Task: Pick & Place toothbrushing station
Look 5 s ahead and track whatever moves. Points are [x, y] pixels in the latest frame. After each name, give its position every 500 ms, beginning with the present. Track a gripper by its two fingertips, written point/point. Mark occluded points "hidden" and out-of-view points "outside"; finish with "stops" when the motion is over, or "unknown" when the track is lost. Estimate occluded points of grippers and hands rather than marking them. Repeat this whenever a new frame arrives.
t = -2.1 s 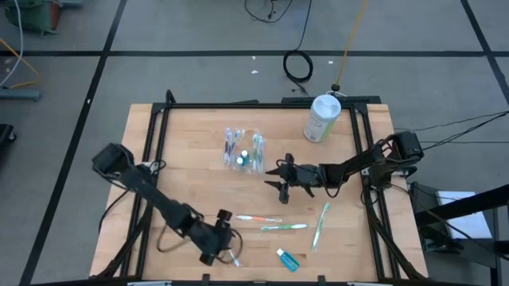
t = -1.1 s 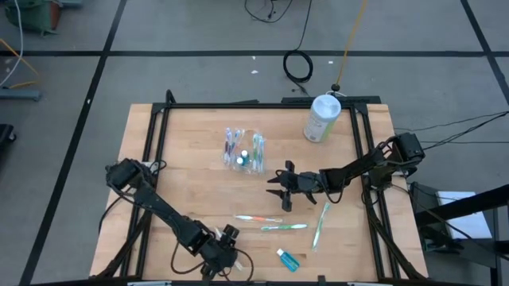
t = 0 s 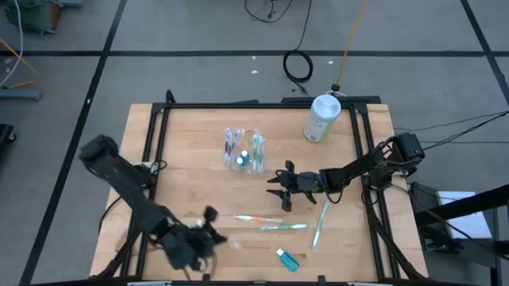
white and blue toothbrush: [218, 234] [207, 181] [220, 162] [224, 144] [234, 140] [237, 143] [237, 144] [235, 144] stops
robot's left gripper: [228, 239]/[228, 240] [210, 175]/[210, 175] [220, 163]/[220, 163] [222, 145]/[222, 145] [233, 138]/[234, 138] [239, 139]/[239, 139] [239, 140]/[239, 140] [236, 142]/[236, 142] [229, 143]/[230, 143] [225, 143]/[225, 144] [225, 144]/[228, 147]

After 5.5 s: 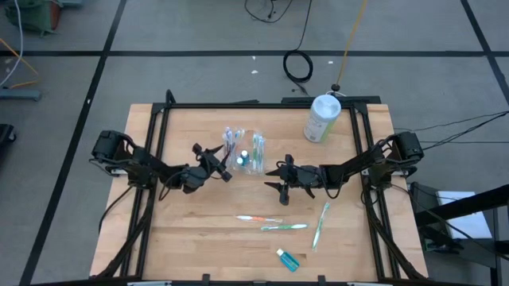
orange and white toothbrush: [258, 218] [258, 218] [258, 218] [258, 218] [258, 218] [258, 218] [258, 218] [258, 218] [257, 217] [256, 216] [257, 204]
robot's left gripper: [224, 146]/[230, 151] [219, 146]/[227, 153] [222, 158]/[228, 167] [230, 169]/[233, 180] stops
robot's right gripper: [264, 182]/[266, 175] [264, 182]/[266, 175] [264, 182]/[266, 175] [264, 182]/[266, 175] [264, 184]/[265, 176] [270, 214]/[268, 206] [276, 225]/[275, 217] [277, 228]/[276, 220] [278, 222]/[278, 217] [275, 217]/[275, 216] [272, 212]/[272, 210]

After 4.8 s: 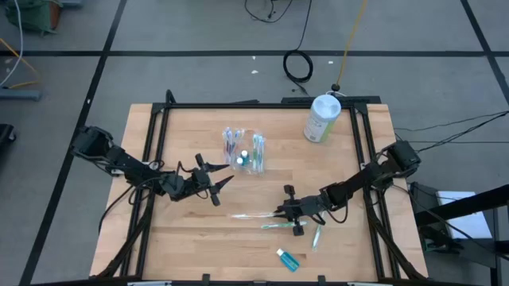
orange and white toothbrush: [255, 215] [259, 186] [263, 162] [267, 158] [266, 164] [257, 161] [256, 156] [255, 151] [254, 149] stops
robot's right gripper: [273, 216]/[273, 215] [278, 187]/[278, 186] [282, 164]/[282, 163] [288, 158]/[287, 157] [287, 162]/[286, 161] [273, 151]/[271, 151] [264, 151]/[261, 149] [259, 150]/[257, 144] [262, 137]/[263, 131] [262, 130]/[262, 130] [258, 134]/[258, 134]

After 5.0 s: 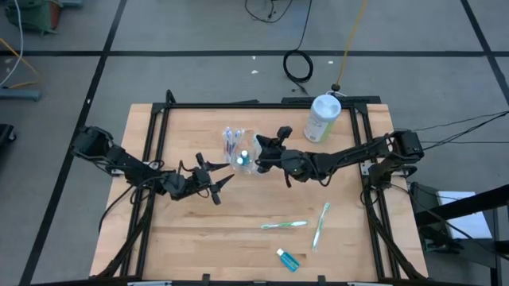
robot's left gripper: [230, 165]/[234, 175] [230, 165]/[234, 175] [230, 165]/[234, 175] [230, 165]/[234, 175] [230, 165]/[234, 175] [235, 176]/[236, 187] [251, 185]/[252, 196] [267, 199]/[267, 210] [264, 218]/[263, 229] [270, 223]/[269, 233] [271, 221]/[271, 231]
robot's right gripper: [258, 134]/[258, 134] [255, 137]/[255, 137] [256, 138]/[256, 138] [259, 138]/[259, 138] [264, 157]/[264, 157] [272, 191]/[272, 191] [286, 207]/[286, 207] [285, 206]/[285, 206] [283, 201]/[283, 201] stops

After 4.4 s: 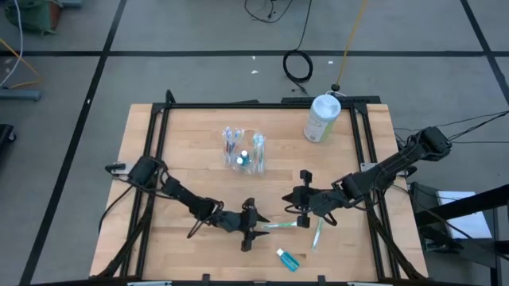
green and white toothbrush: [284, 225] [285, 222] [285, 222] [282, 219] [261, 202] [240, 176] [222, 149] [219, 151] [218, 151] [220, 152] [224, 154]
robot's left gripper: [269, 222]/[269, 233] [271, 221]/[271, 231] [271, 223]/[270, 227] [268, 221]/[268, 224] [247, 203]/[247, 206] [222, 169]/[221, 172] [208, 144]/[206, 145] [211, 149]/[209, 149] [211, 150]/[209, 150] [206, 150]/[203, 149] [214, 148]/[211, 148]

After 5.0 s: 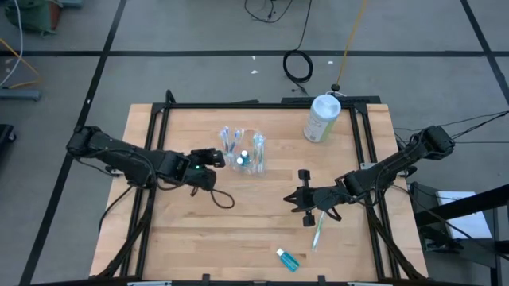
green and white toothbrush: [224, 154] [228, 151] [232, 149] stops
small teal mouthwash bottle: [288, 260] [288, 260] [288, 260] [288, 260] [288, 260] [288, 260] [288, 260] [288, 260] [288, 260] [287, 259] [278, 254]
robot's left gripper: [214, 148]/[211, 148] [227, 139]/[222, 143] [231, 144]/[226, 150] [232, 144]/[228, 152] [232, 139]/[229, 147] [228, 139]/[226, 148] [227, 169]/[225, 179] [233, 184]/[230, 194] stops
robot's right gripper: [284, 199]/[284, 199] [284, 199]/[284, 199] [284, 199]/[284, 199] [284, 199]/[284, 199] [284, 199]/[284, 199] [284, 199]/[284, 199] [280, 194]/[280, 194] [272, 188]/[272, 186] [302, 256]/[302, 256] [303, 280]/[302, 280] [293, 266]/[293, 266]

